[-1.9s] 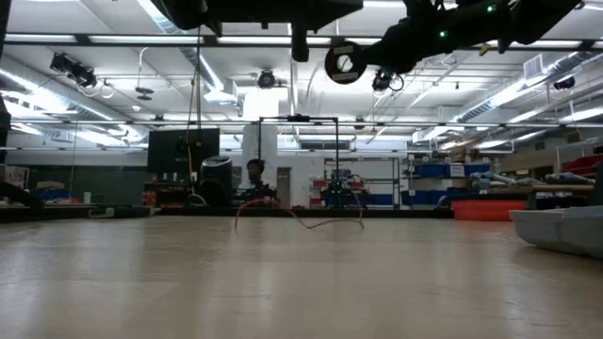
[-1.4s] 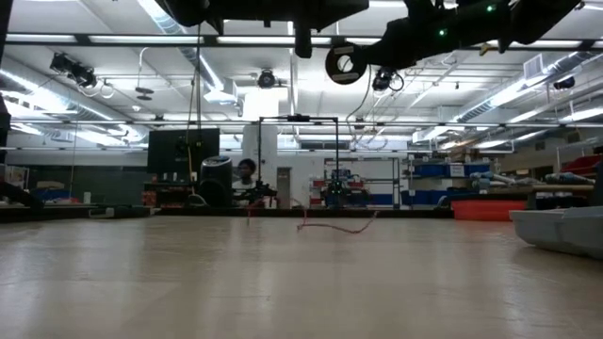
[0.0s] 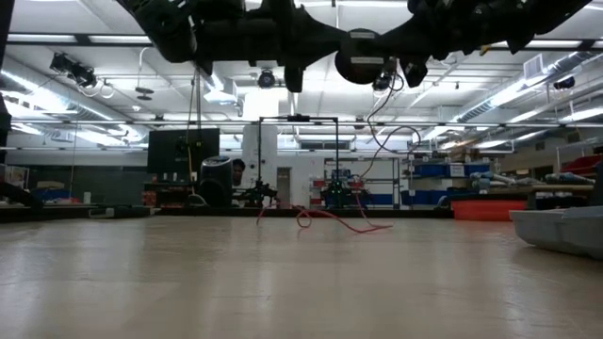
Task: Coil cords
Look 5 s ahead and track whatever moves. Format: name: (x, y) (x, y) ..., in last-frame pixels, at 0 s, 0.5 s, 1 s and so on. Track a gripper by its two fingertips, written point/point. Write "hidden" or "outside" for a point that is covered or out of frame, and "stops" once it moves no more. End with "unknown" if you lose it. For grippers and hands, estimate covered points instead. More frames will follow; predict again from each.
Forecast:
black wire spool: (361, 57) (364, 62) (366, 71) (367, 77) (359, 60) (355, 58) (353, 67) (352, 73) (353, 71) (354, 67) (354, 62)
robot's left gripper: (352, 39)/(352, 37) (352, 39)/(353, 33) (349, 53)/(350, 47) (345, 71)/(346, 64) (343, 77)/(345, 70) (346, 70)/(346, 70) (344, 76)/(344, 75) (340, 81)/(340, 81) (340, 82)/(340, 82) (342, 76)/(342, 76) (343, 72)/(343, 71)
robot's right gripper: (374, 45)/(374, 46) (375, 48)/(375, 48) (378, 63)/(377, 63) (377, 67)/(377, 68) (370, 51)/(370, 51) (364, 41)/(363, 48) (398, 50)/(398, 57) (397, 111)/(397, 113) (393, 114)/(392, 111) (388, 144)/(388, 139) (377, 155)/(378, 151)

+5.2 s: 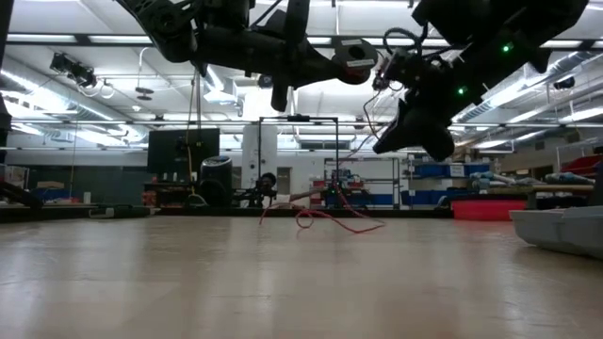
black wire spool: (354, 60) (355, 54) (356, 48) (356, 41) (355, 55) (355, 60) (356, 59) (356, 51) (356, 42) stops
red wire: (345, 179) (340, 179) (336, 179) (332, 179) (347, 178) (357, 172) (364, 178) (371, 189) (370, 185) stops
robot's left gripper: (343, 71)/(343, 71) (343, 61)/(343, 61) (345, 44)/(345, 43) (347, 53)/(347, 52) (344, 67)/(344, 66) (343, 71)/(343, 71) (343, 73)/(343, 72) (343, 69)/(344, 69) (346, 54)/(346, 54) stops
robot's right gripper: (375, 150)/(376, 149) (354, 125)/(354, 124) (346, 120)/(346, 120) (352, 130)/(352, 130) (413, 165)/(410, 167) (420, 76)/(413, 86) (394, 40)/(391, 51) (390, 55)/(393, 60) (387, 79)/(390, 78) (384, 117)/(376, 101) (375, 109)/(366, 91)

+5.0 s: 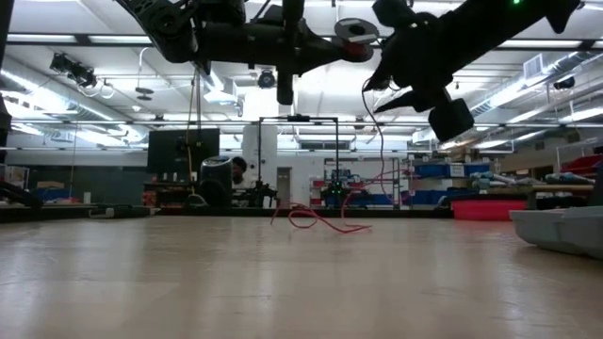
robot's right gripper: (375, 109)/(366, 91) (384, 97)/(374, 76) (375, 108)/(364, 94) (370, 107)/(361, 97) (375, 79)/(374, 68) (373, 93)/(370, 82) (367, 87)/(363, 80) (373, 83)/(363, 70) (378, 93)/(365, 83) (356, 68)/(346, 55) (362, 2)/(361, 2)

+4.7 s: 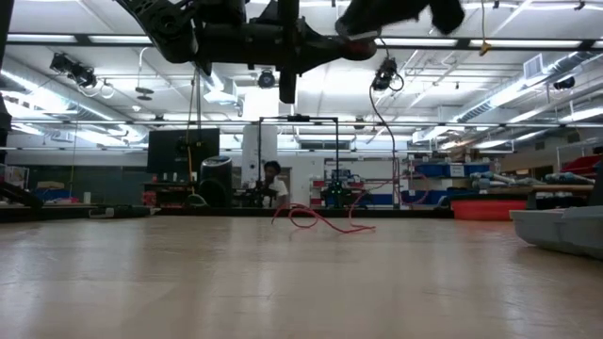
black wire spool: (358, 37) (358, 39) (358, 40) (358, 41) (358, 42) (358, 46) (357, 54) (357, 52) (358, 50) (362, 56) (365, 62)
robot's left gripper: (347, 49)/(347, 49) (347, 51)/(347, 50) (347, 52)/(347, 52) (347, 53)/(347, 52) (347, 54)/(347, 53) (345, 65)/(345, 64) (345, 70)/(345, 69) (346, 62)/(346, 62) (347, 57)/(347, 57) stops
robot's right gripper: (351, 36)/(345, 26) (367, 2)/(367, 4) (364, 6)/(362, 12) outside outside (375, 10)/(373, 16) (368, 35)/(365, 41) (361, 34)/(357, 41) (358, 36)/(355, 43) (358, 35)/(355, 42) (360, 42)/(359, 42)

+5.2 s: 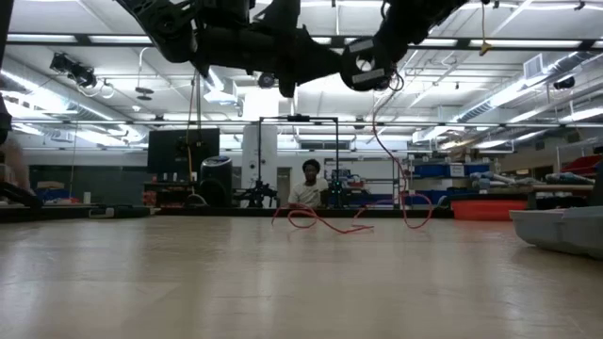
black wire spool: (367, 64) (361, 88) (361, 93) (361, 94) (360, 95) (356, 102) (351, 90) (353, 97) (358, 100) (358, 97) (355, 86)
robot's left gripper: (345, 67)/(347, 62) (328, 92)/(330, 88) (316, 93)/(318, 91) (314, 94)/(316, 92) (316, 90)/(317, 86) (317, 111)/(317, 108) (324, 107)/(324, 102) (333, 112)/(335, 107) (357, 128)/(360, 121) (357, 128)/(362, 114) (357, 128)/(363, 114)
robot's right gripper: (362, 53)/(362, 53) (360, 82)/(360, 82) (360, 84)/(360, 84) (361, 85)/(361, 85) (361, 84)/(361, 84) (359, 94)/(359, 94) (354, 82)/(354, 82) (358, 87)/(358, 87) (364, 91)/(364, 91) (363, 89)/(363, 89) (363, 83)/(363, 83)

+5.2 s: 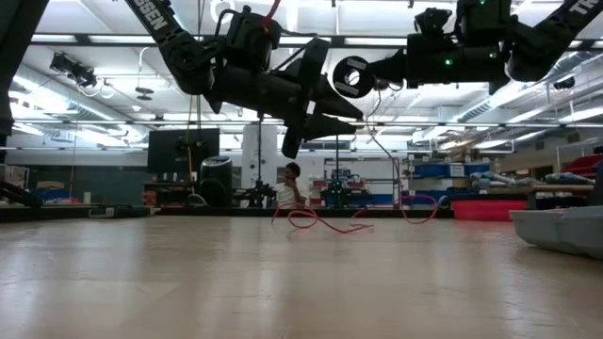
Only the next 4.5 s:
black wire spool: (353, 77) (351, 68) (351, 62) (351, 61) (351, 66) (351, 72) (353, 91) (353, 98) stops
red wire: (378, 198) (377, 195) (377, 193) (377, 194) (373, 196) (366, 197) (337, 191) (328, 184) (331, 180) (332, 177)
robot's left gripper: (357, 129)/(363, 115) (361, 113)/(366, 99) (358, 113)/(365, 101) (379, 122)/(387, 110) (379, 127)/(380, 126) (352, 138)/(352, 138) (316, 111)/(316, 111) (327, 86)/(328, 86) (331, 80)/(331, 80) (334, 75)/(334, 75)
robot's right gripper: (362, 69)/(362, 69) (360, 59)/(360, 60) (359, 55)/(359, 55) (359, 55)/(359, 55) (358, 58)/(358, 58) (359, 63)/(359, 63) (358, 79)/(358, 79) (359, 88)/(359, 88) (359, 90)/(359, 90) (359, 93)/(359, 93)

